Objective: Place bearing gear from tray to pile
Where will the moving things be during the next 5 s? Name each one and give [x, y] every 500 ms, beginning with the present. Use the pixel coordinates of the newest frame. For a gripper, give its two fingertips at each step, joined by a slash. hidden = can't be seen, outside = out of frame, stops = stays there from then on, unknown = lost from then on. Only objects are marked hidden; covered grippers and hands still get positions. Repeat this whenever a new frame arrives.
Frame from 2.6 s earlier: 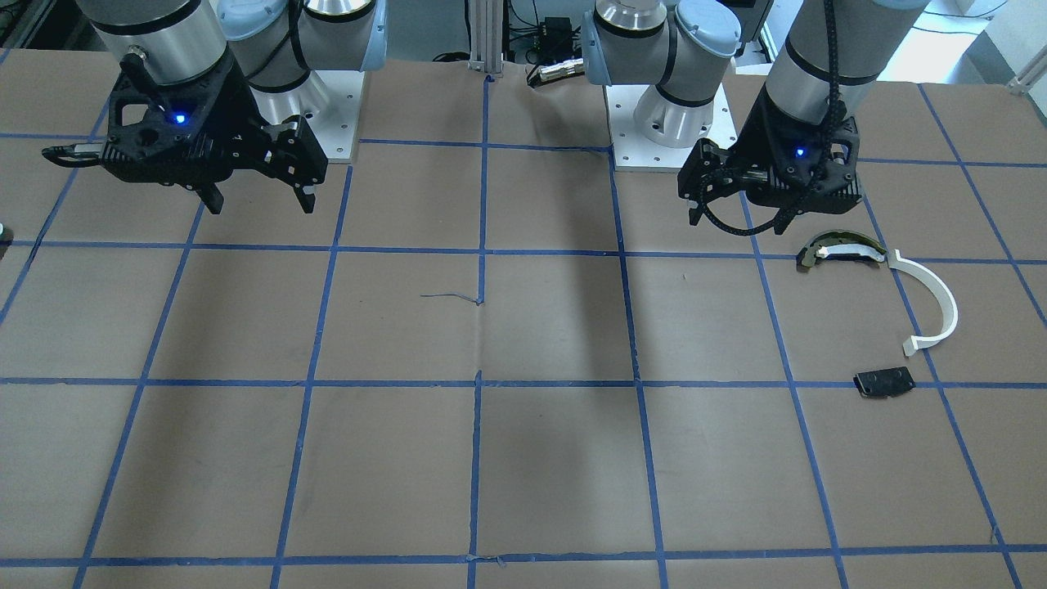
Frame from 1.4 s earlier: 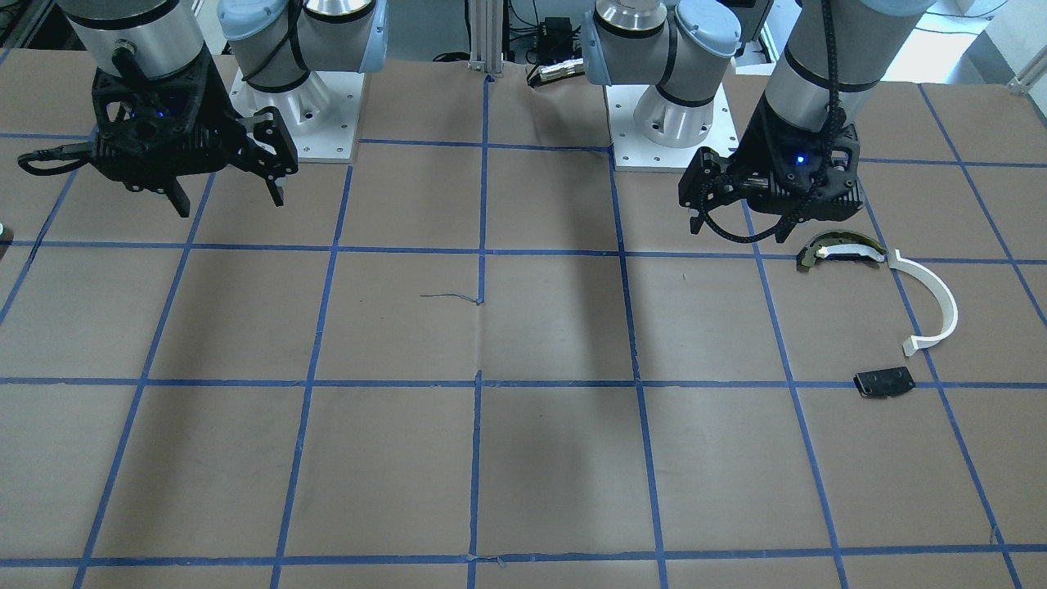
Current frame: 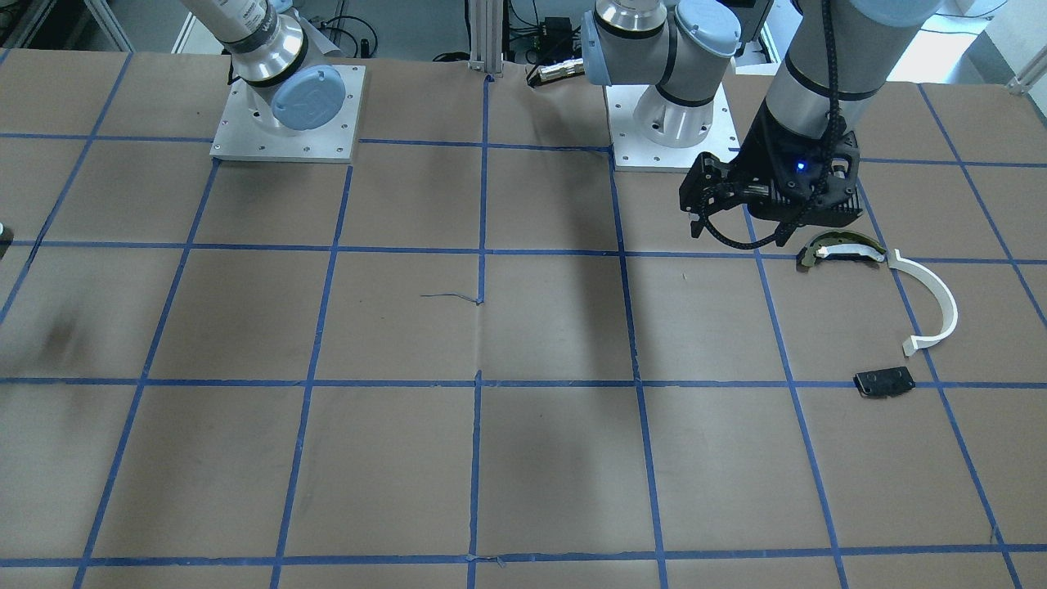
robot's left gripper: [772, 242]/[696, 234] [772, 243]/[696, 235] [771, 245]/[695, 237] [770, 248]/[694, 240] [771, 249]/[695, 241] [771, 250]/[695, 242] [773, 247]/[696, 239] [770, 225]/[694, 222] [766, 209]/[692, 211] stops
robot's right gripper: outside outside outside outside outside outside outside [91, 201]/[80, 208] [291, 239]/[280, 244] [464, 308]/[454, 311] [514, 325]/[491, 331]

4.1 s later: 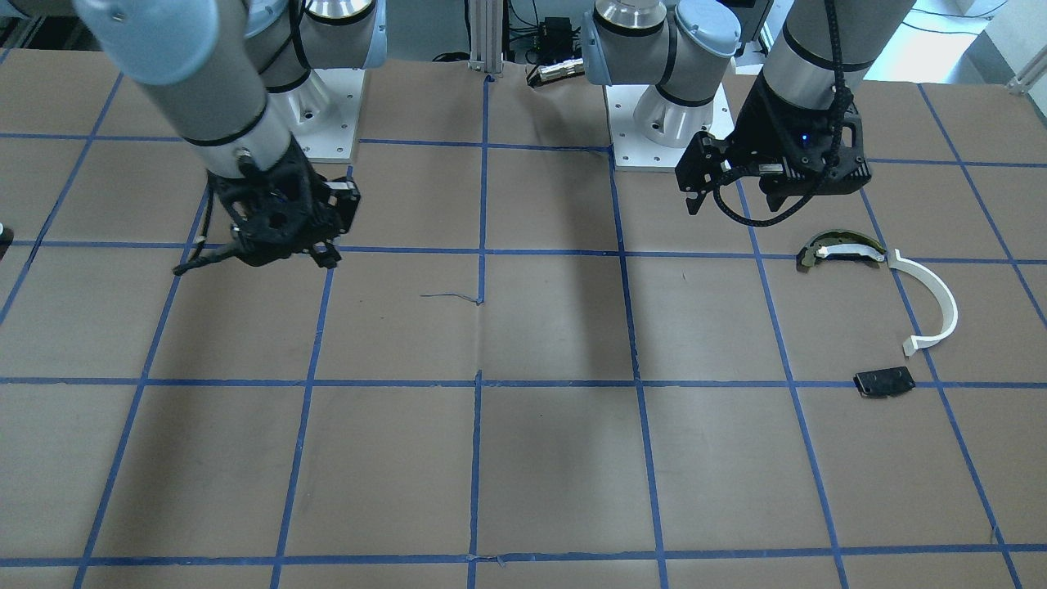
robot's left gripper: [766, 208]/[692, 211] [763, 203]/[690, 206] [762, 201]/[690, 203] [746, 217]/[676, 219] [661, 293]/[594, 290] [583, 348]/[521, 341] [549, 366]/[491, 357] [544, 367]/[490, 358] [541, 367]/[495, 360] [539, 367]/[497, 360] [527, 366]/[509, 363]
robot's right gripper: [334, 255]/[323, 259] [488, 319]/[478, 322] [519, 324]/[484, 333] [475, 303]/[404, 323] [263, 258]/[172, 284] outside outside outside outside outside outside

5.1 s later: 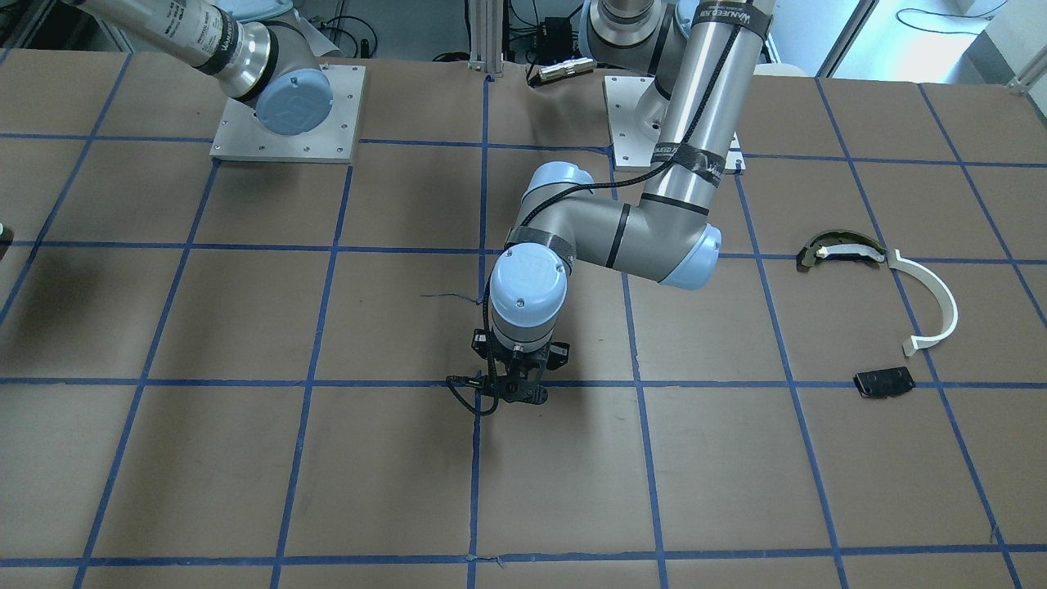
robot's left gripper: [527, 366]/[509, 363] [556, 374]/[540, 371] [724, 377]/[708, 374] [878, 340]/[862, 336] [920, 304]/[907, 300] [887, 310]/[875, 307] [886, 319]/[875, 316] [893, 327]/[867, 321] [923, 347]/[869, 336] [902, 350]/[844, 345] [872, 354]/[812, 352]
robot's right gripper: outside outside outside outside outside outside outside [87, 185]/[62, 185] [315, 232]/[295, 230] [467, 298]/[449, 298] [496, 320]/[480, 322]

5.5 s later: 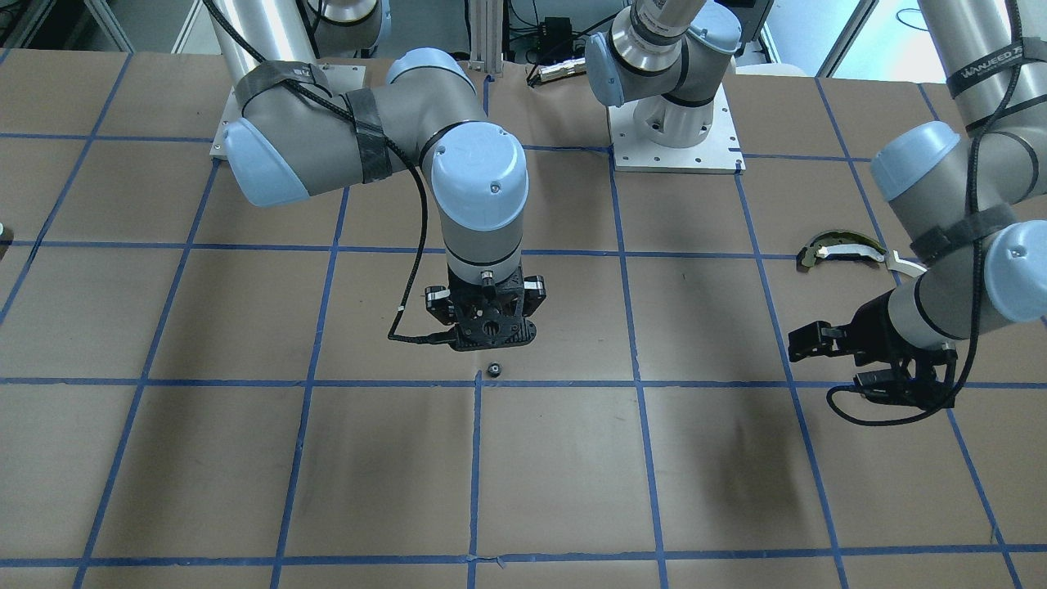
small black bearing gear: [494, 370] [503, 362] [512, 354] [519, 349] hidden hidden hidden hidden hidden hidden hidden
robot's left gripper: [851, 360]/[791, 356] [813, 368]/[750, 359] [702, 369]/[640, 362] [592, 350]/[534, 340] [552, 350]/[496, 338] [549, 359]/[494, 349] [540, 359]/[503, 352] [530, 357]/[514, 354] [543, 364]/[528, 362] [655, 394]/[640, 393] [812, 384]/[796, 381]
robot's right gripper: [500, 323]/[473, 326] [491, 312]/[419, 318] [357, 263]/[270, 269] [276, 212]/[187, 211] [272, 213]/[184, 210] [271, 219]/[182, 216] [272, 221]/[183, 219] [273, 222]/[183, 219] [273, 222]/[183, 220] [272, 222]/[183, 220] [277, 214]/[190, 211]

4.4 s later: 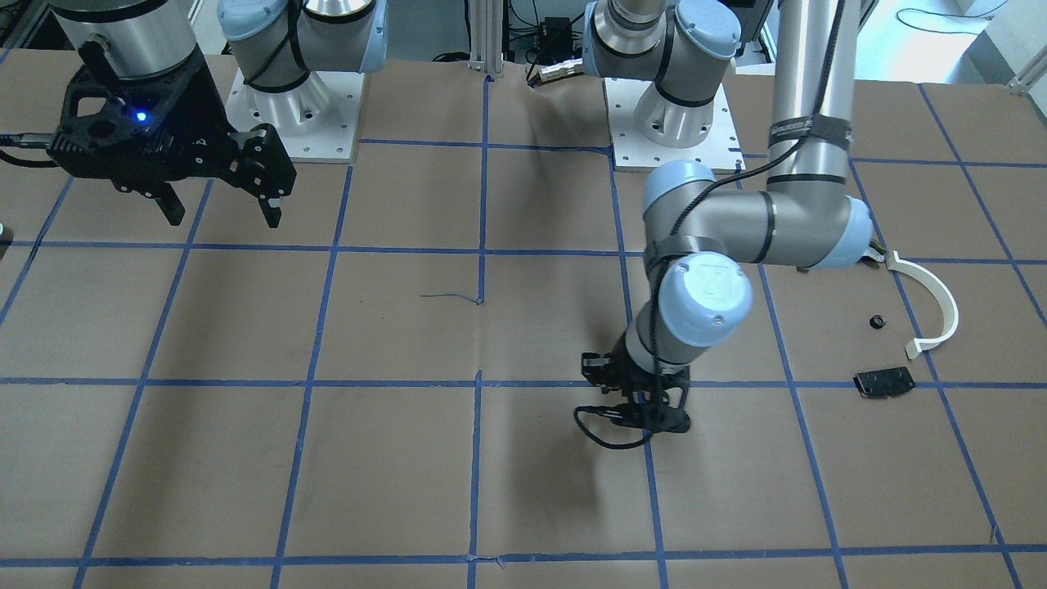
robot's left gripper: [621, 390]/[606, 388] [782, 393]/[767, 391] [888, 341]/[874, 338] [889, 328]/[876, 325] [885, 327]/[873, 324] [900, 327]/[866, 320] [913, 324]/[865, 313] [906, 319]/[860, 309] [900, 319]/[862, 311] [910, 322]/[861, 312] [932, 322]/[874, 312]

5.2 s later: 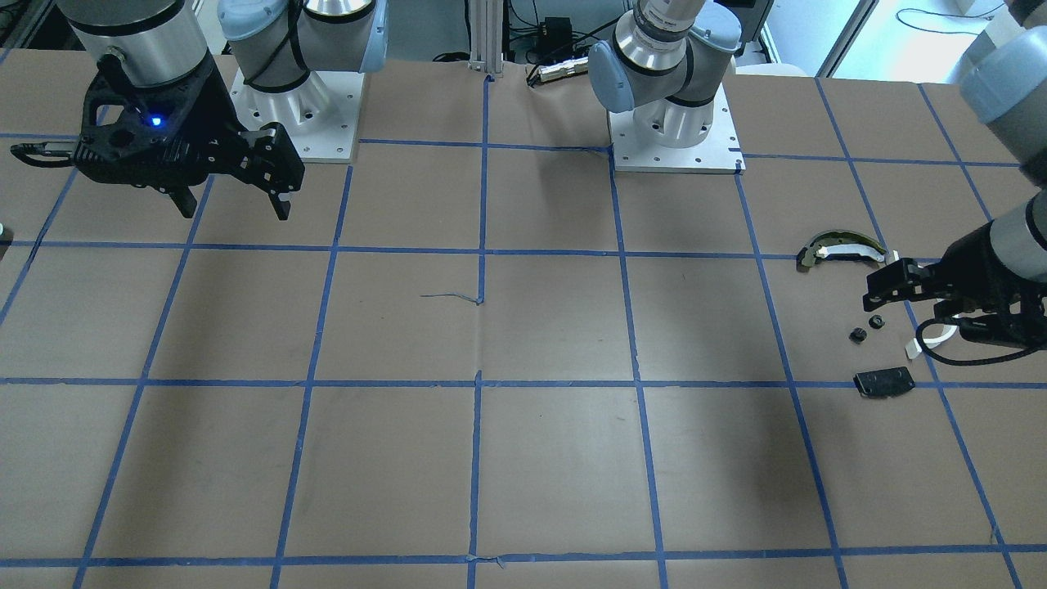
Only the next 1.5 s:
robot's left gripper: [930, 315]/[865, 306] [886, 291]/[808, 285] [805, 244]/[725, 238] [753, 229]/[677, 220]

